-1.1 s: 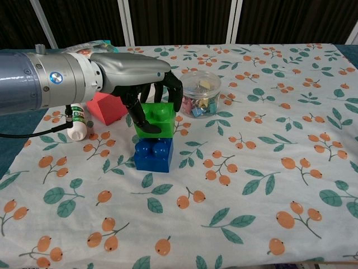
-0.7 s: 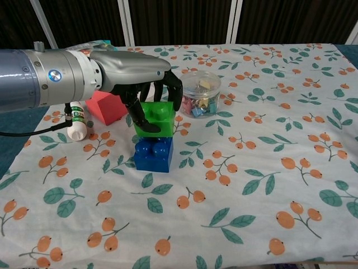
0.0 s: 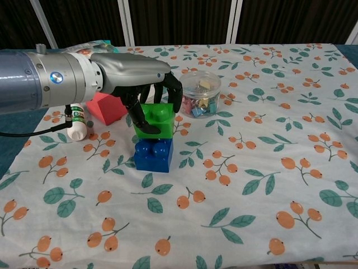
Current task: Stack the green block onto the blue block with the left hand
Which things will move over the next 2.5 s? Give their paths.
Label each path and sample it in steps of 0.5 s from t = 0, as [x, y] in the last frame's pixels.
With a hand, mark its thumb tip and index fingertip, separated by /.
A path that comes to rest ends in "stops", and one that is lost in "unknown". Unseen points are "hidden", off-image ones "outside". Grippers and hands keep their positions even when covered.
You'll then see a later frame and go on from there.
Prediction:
green block: [155, 120] [152, 121] [152, 131] [150, 132] [149, 128] [149, 128]
left robot hand: [158, 132]/[176, 111] [157, 132]/[174, 111] [155, 142]/[173, 122] [153, 143]/[171, 123] [139, 124]/[176, 71] [53, 108]/[85, 36]

